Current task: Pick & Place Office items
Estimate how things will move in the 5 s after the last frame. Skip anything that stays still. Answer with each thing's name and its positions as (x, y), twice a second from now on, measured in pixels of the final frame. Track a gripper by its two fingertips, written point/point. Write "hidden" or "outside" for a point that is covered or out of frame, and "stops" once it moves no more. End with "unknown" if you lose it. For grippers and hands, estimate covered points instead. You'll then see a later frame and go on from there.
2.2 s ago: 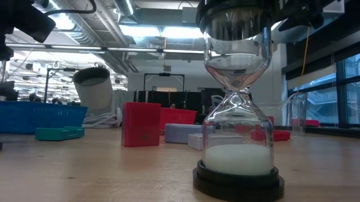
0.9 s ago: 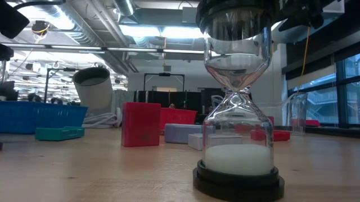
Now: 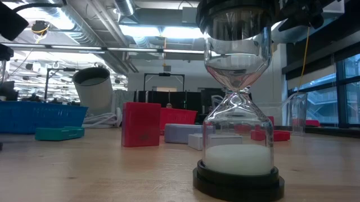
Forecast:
hourglass with blue sand: hidden hidden (62, 70) (56, 93) (57, 102) (56, 107) stops
robot's left gripper: outside (22, 42)/(27, 40) (61, 57)/(67, 60) (55, 80)/(60, 85) (55, 89)/(59, 94) (58, 89)/(64, 95) (74, 68)/(83, 68) (108, 44)/(106, 30) (68, 36)/(34, 9) (30, 41)/outside (22, 51)/outside

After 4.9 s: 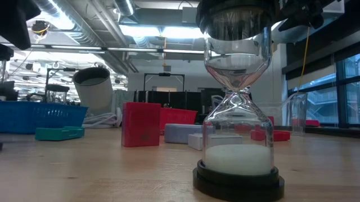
hourglass with dark sand: (1, 98) (1, 98) (1, 98) (9, 85) (25, 67) (42, 69) (31, 87) (26, 99) (22, 103) (25, 103) (31, 105)
robot's left gripper: (24, 47)/outside (17, 69)/outside (11, 72)/outside (8, 70)/outside (47, 43)/(34, 39) (48, 51)/(52, 55) (38, 68)/(45, 75) (31, 78)/(39, 86) (28, 82)/(37, 90) (25, 82)/(35, 91) (22, 71)/(31, 82)

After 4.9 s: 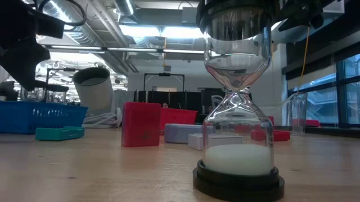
large red plastic box: (141, 125) (141, 125) (141, 125) (141, 125) (141, 125) (141, 125) (141, 124) (146, 124) (157, 76) (171, 12) (192, 1)
robot's left gripper: (22, 80)/(31, 90) (42, 51)/(52, 53) (105, 54)/(112, 50) (110, 86)/(111, 86) (119, 108)/(119, 120) (124, 116)/(134, 125) (127, 119)/(137, 126) (142, 121)/(146, 124) (141, 107)/(145, 110) (164, 17)/(170, 10) outside
robot's right gripper: (273, 22)/(280, 29) (273, 22)/(280, 29) (273, 22)/(280, 29) (273, 22)/(280, 29) (273, 22)/(280, 29) (273, 22)/(280, 29) (273, 22)/(280, 29) (273, 22)/(280, 29) (273, 22)/(280, 29) (269, 16)/(277, 25) outside/(257, 14)

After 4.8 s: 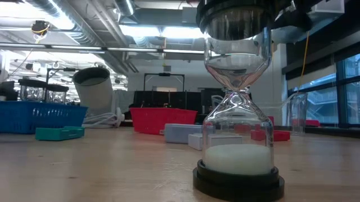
large red plastic box: (192, 1) hidden hidden hidden hidden hidden hidden (256, 107) (259, 122) stops
robot's left gripper: outside (210, 4)/outside (216, 10)/(221, 2) (219, 4)/outside (219, 0)/outside (216, 8)/outside (194, 47)/(205, 40) (194, 47)/(205, 40) (190, 53)/(200, 47) (186, 57)/(196, 52) (186, 61)/(194, 50)
robot's right gripper: (261, 16)/(268, 28) outside/(242, 17) outside/(223, 12) outside/(219, 12) outside/(222, 7) (226, 2)/(222, 10) (249, 57)/(251, 57) (258, 97)/(261, 98) (251, 114)/(254, 114) (248, 114)/(254, 114) (238, 82)/(245, 85)

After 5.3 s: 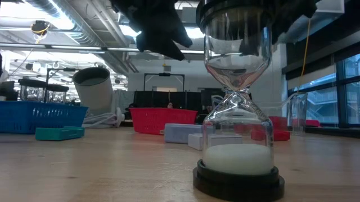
hourglass with white sand: (238, 94) (238, 94) (238, 94) (238, 94) (238, 94) (238, 94) (237, 94) (231, 58) (225, 51) (229, 97) (242, 126)
robot's left gripper: (183, 58)/(190, 46) (163, 69)/(171, 56) (135, 68)/(147, 53) (117, 59)/(128, 36) (116, 56)/(128, 32) (116, 56)/(128, 32) (116, 56)/(128, 32) (116, 56)/(128, 32) (138, 15)/outside outside outside
robot's right gripper: (239, 49)/(239, 62) outside/(239, 21) outside outside/(183, 10) outside/(187, 9) outside/(183, 60) (238, 4)/(183, 59) (237, 9)/(192, 52) outside outside (250, 30)/(239, 39)

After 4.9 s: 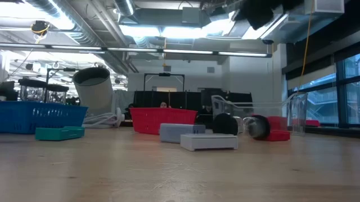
hourglass with white sand: (241, 126) (244, 126) (242, 126) (241, 126) (239, 126) (236, 123) (201, 95) (126, 56) (64, 63) (33, 72) (29, 78)
robot's left gripper: outside (202, 64)/(217, 47) (237, 99)/(255, 90) (229, 125)/(247, 128) (222, 133)/(238, 135) (223, 135)/(234, 136) (206, 99)/(216, 99) (112, 54)/(120, 56) (46, 64)/(54, 70) (10, 61)/(14, 66) outside
robot's right gripper: (241, 11)/(231, 23) (281, 24)/(263, 40) (289, 33)/(270, 47) (290, 33)/(271, 47) (289, 32)/(271, 47) (289, 32)/(271, 47) (290, 33)/(270, 46) (287, 33)/(268, 45) (286, 31)/(266, 43) (283, 28)/(264, 40) (283, 27)/(263, 39)

